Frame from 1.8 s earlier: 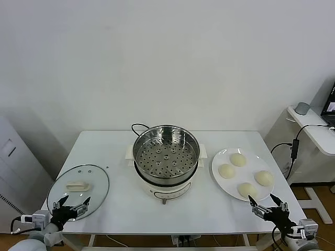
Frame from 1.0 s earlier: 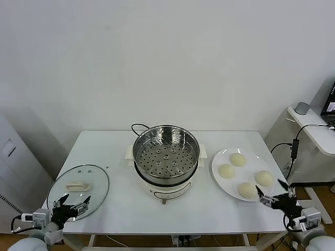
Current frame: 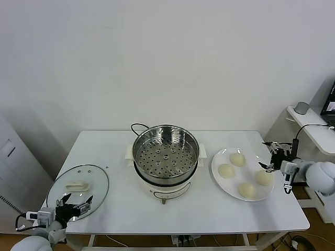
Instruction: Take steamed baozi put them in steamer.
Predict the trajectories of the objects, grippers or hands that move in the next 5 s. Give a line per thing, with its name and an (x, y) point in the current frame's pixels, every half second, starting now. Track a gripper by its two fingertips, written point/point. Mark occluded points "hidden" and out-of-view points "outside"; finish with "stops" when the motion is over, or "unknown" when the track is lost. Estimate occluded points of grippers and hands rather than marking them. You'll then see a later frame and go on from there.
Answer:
white baozi: (237, 159) (237, 159) (237, 159) (237, 159) (237, 159) (238, 159) (234, 149) (225, 125) (190, 121) (167, 124) (163, 137)
robot's right gripper: (259, 144)/(256, 162) (247, 149)/(251, 167) (240, 150)/(246, 166) (240, 150)/(245, 166) (238, 151)/(241, 165) (238, 156)/(239, 164) (238, 146)/(239, 154) (212, 117)/(216, 125) (172, 114)/(180, 120) (159, 127)/(168, 129) (157, 138)/(166, 139)

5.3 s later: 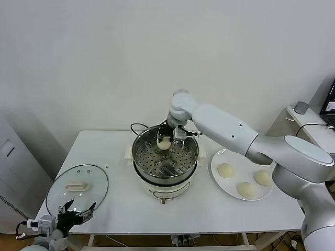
white baozi: (226, 170) (226, 170) (226, 170) (226, 170) (226, 170) (226, 170) (226, 170) (226, 170) (225, 167) (224, 155) (209, 141)
robot's right gripper: (159, 143)/(168, 143) (154, 144)/(171, 145) (165, 134)/(183, 139) (195, 133)/(212, 144) (217, 141)/(228, 157) (224, 151)/(232, 167) (224, 160)/(232, 176) (223, 163)/(228, 177) (225, 166)/(228, 174) (224, 148)/(228, 156) (207, 128)/(209, 137)

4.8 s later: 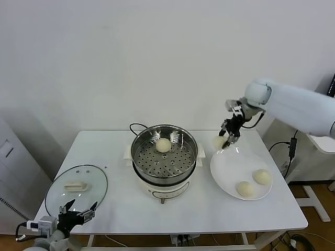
white baozi: (220, 142) (193, 140) (165, 137) (156, 144) (152, 153) (149, 158) stops
robot's right gripper: (216, 135)/(219, 144) (187, 125)/(189, 135) (160, 134)/(161, 143) (152, 148)/(152, 157) (151, 154)/(150, 163) (150, 148)/(149, 165) (177, 134)/(179, 151) (224, 143)/(230, 161) (237, 159)/(244, 176) (242, 172)/(251, 189) (241, 179)/(249, 196)

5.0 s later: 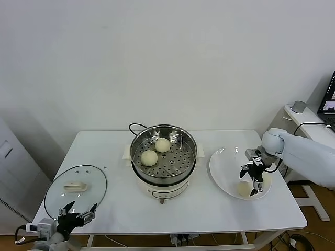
white baozi: (246, 190) (244, 189) (245, 178) (223, 148) (187, 137) (170, 144) (168, 155) (165, 166) (164, 170) stops
robot's right gripper: (241, 179)/(249, 196) (241, 185)/(246, 195) (242, 175)/(247, 185) (214, 136)/(221, 146) (170, 133)/(180, 140) (158, 156)/(171, 159) (157, 168)/(170, 168) (155, 174)/(172, 173) (155, 161)/(176, 162) (183, 139)/(202, 146) (226, 135)/(242, 149)

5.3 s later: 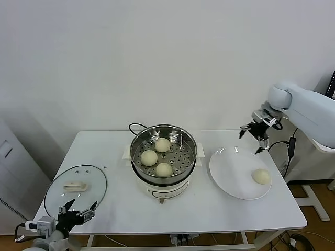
white baozi: (263, 177) (263, 177) (263, 177) (263, 177) (262, 177) (261, 174) (252, 156) (231, 138) (209, 135) (191, 139) (183, 146)
robot's right gripper: (244, 140)/(256, 156) (253, 152)/(263, 169) (256, 163)/(265, 179) (258, 168)/(266, 183) (259, 172)/(264, 182) (260, 170)/(265, 179) (252, 149)/(255, 158) (226, 130)/(228, 140) (206, 129)/(206, 139) (189, 134)/(190, 144) (182, 144)/(183, 153)

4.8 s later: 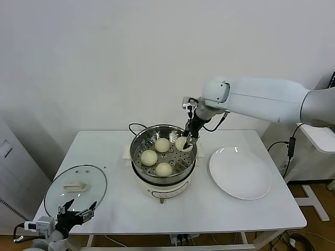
white baozi: (184, 144) (183, 150) (182, 156) stops
robot's left gripper: (75, 200)/(96, 201) (75, 199)/(96, 201) (75, 198)/(96, 200) (74, 199)/(96, 200) (75, 197)/(96, 197) (74, 194)/(95, 194) (74, 188)/(95, 188) (69, 182)/(91, 185) (60, 178)/(81, 187) (60, 176)/(73, 189) (71, 176)/(76, 188)
robot's right gripper: (184, 140)/(184, 150) (183, 148)/(183, 158) (182, 149)/(182, 163) (179, 136)/(176, 152) (187, 114)/(180, 127) (205, 106)/(192, 116) (230, 122)/(214, 127) (254, 152)/(236, 154) (267, 169)/(248, 169) (270, 175)/(251, 173) (272, 176)/(252, 175)

